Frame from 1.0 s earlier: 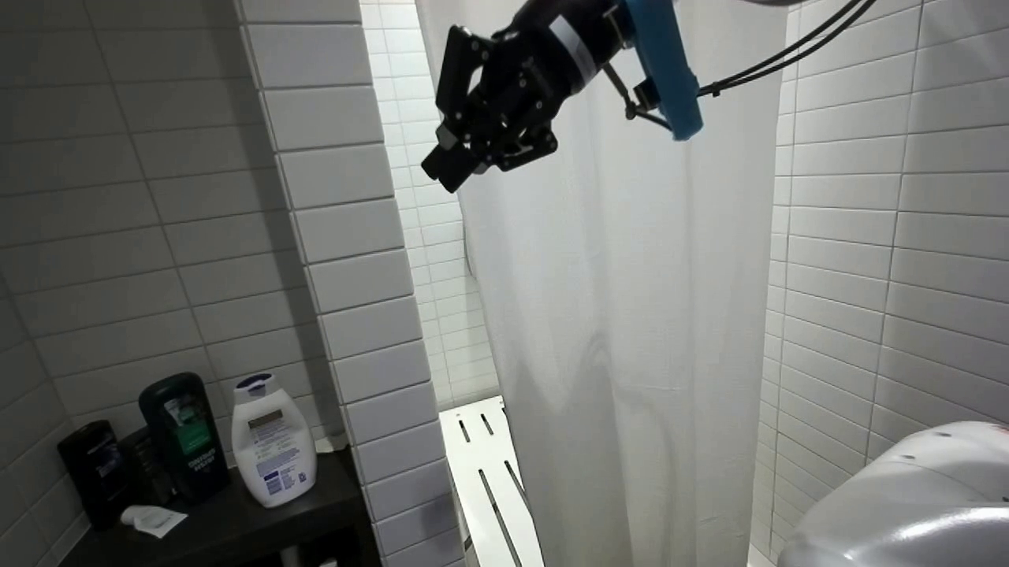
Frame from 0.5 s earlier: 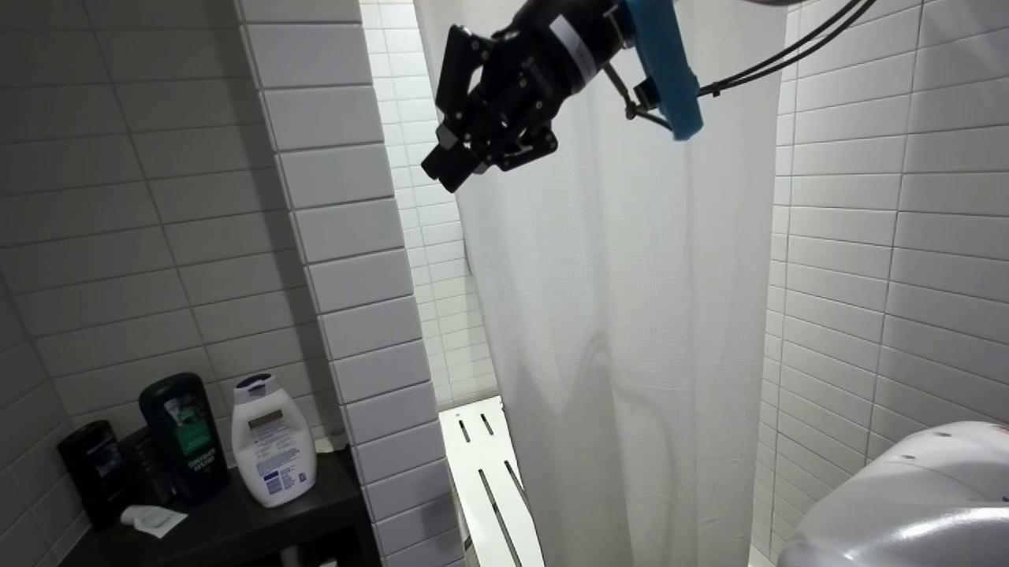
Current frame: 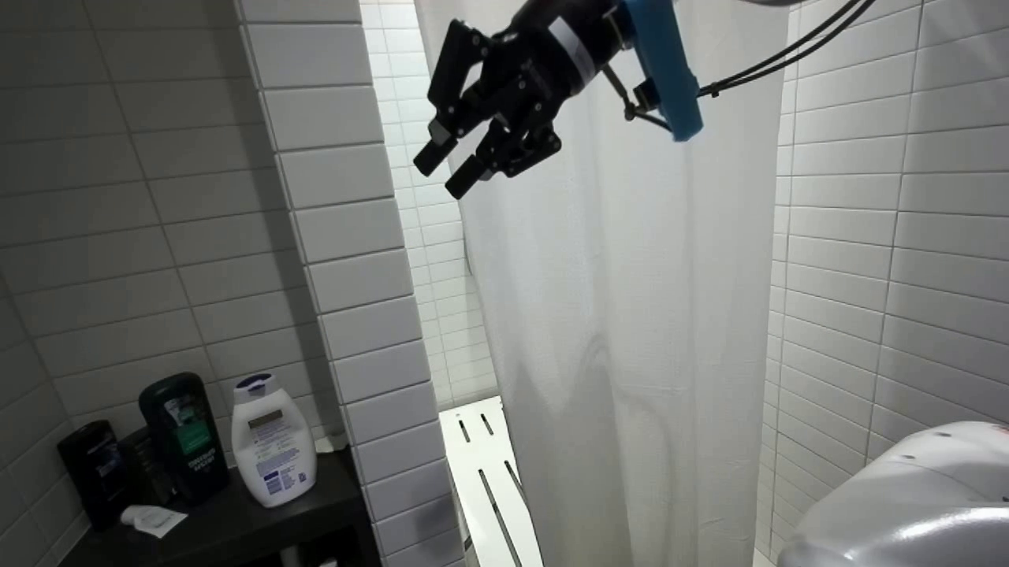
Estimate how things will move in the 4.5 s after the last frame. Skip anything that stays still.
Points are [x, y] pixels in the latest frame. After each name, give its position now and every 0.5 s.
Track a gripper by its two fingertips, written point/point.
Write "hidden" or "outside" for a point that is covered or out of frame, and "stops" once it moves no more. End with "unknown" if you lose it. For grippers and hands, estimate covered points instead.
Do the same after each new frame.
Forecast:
gripper: [447, 194]/[419, 173] [426, 188]/[425, 187] [453, 234]/[445, 229] [502, 289]/[462, 274] [527, 344]/[469, 326] [535, 375]/[476, 359] [549, 358]/[497, 354] [526, 308]/[484, 315] [480, 252]/[441, 268] [467, 195]/[425, 212]

